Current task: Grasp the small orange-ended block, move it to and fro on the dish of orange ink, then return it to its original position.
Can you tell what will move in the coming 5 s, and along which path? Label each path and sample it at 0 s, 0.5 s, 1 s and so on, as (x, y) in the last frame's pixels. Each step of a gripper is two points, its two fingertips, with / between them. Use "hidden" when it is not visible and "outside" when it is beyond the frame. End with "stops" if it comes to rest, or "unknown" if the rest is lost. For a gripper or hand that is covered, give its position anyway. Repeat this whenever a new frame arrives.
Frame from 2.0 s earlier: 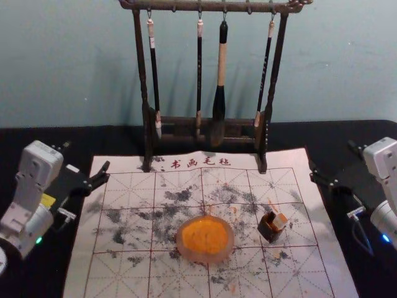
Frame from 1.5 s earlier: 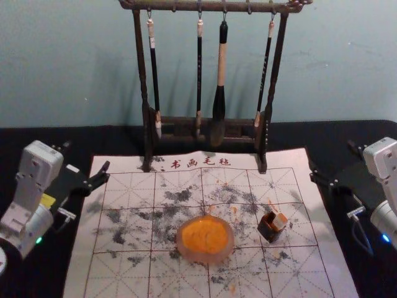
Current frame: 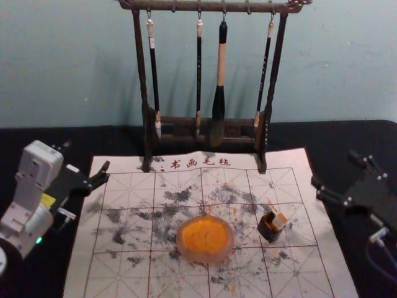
robot's right gripper: (314, 177)/(350, 154) (289, 212)/(320, 185) (277, 223)/(306, 198) (271, 228)/(299, 205) (268, 231)/(296, 208) (268, 231)/(296, 208) (270, 230)/(294, 209) (276, 223)/(287, 214) (282, 221)/(285, 218) (282, 221)/(285, 218) (284, 215)/(287, 213)

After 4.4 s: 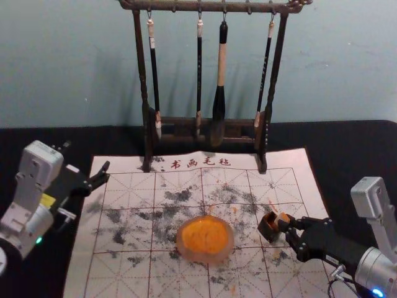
small orange-ended block: (278, 225) (279, 220) (281, 210) (278, 193) (253, 196) (231, 214) (219, 226) (212, 231) (207, 231) (209, 225) (216, 225)
robot's right gripper: (282, 221)/(285, 218) (284, 217)/(287, 214) (286, 207)/(290, 205) (285, 188)/(289, 185) (260, 190)/(263, 186) (232, 210)/(235, 206) (220, 222)/(222, 218) (213, 227)/(215, 223) (207, 228)/(210, 223) (208, 220)/(210, 216) (219, 216)/(221, 212)

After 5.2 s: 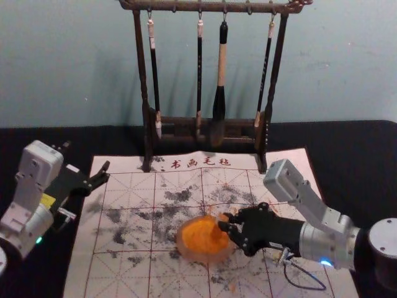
small orange-ended block: (220, 227) (216, 225) (212, 224) (210, 226) (211, 231) (212, 237) (203, 238) (206, 225) (216, 227) (214, 236) (212, 230)
robot's right gripper: (221, 221)/(223, 217) (215, 232)/(218, 228) (206, 227)/(208, 222) (218, 214)/(220, 210) (222, 223)/(224, 219) (213, 233)/(215, 229) (205, 235)/(207, 230) (209, 221)/(211, 217) (219, 222)/(221, 218) (216, 234)/(218, 229) (210, 229)/(212, 225)

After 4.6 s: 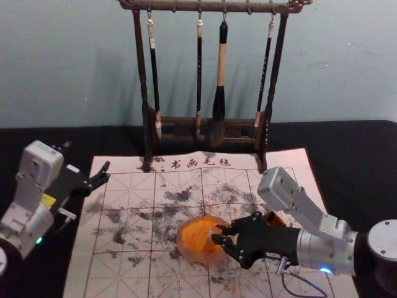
small orange-ended block: (213, 238) (212, 228) (214, 227) (217, 231) (223, 225) (231, 215) (242, 208) (270, 205) (283, 208) (283, 212) (280, 217)
robot's right gripper: (214, 234)/(216, 230) (211, 226)/(213, 221) (220, 218)/(222, 214) (221, 228)/(223, 224) (216, 228)/(218, 223) (219, 217)/(222, 212) (246, 200)/(248, 196) (276, 199)/(279, 195) (289, 204)/(292, 201) (288, 207)/(291, 204) (283, 214)/(286, 210)

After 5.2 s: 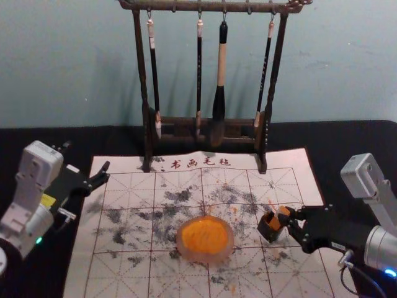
robot's right gripper: (282, 215)/(285, 211) (280, 217)/(283, 214) (280, 219)/(283, 216) (278, 219)/(281, 215) (279, 218)/(282, 215) (279, 218)/(282, 215) (274, 222)/(283, 211) (269, 228)/(288, 204) (267, 231)/(291, 202) (264, 220)/(289, 190) (290, 167)/(326, 143)

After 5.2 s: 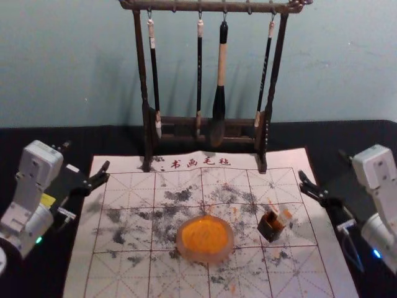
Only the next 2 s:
robot's right gripper: (303, 173)/(341, 153) (313, 191)/(350, 176) stops

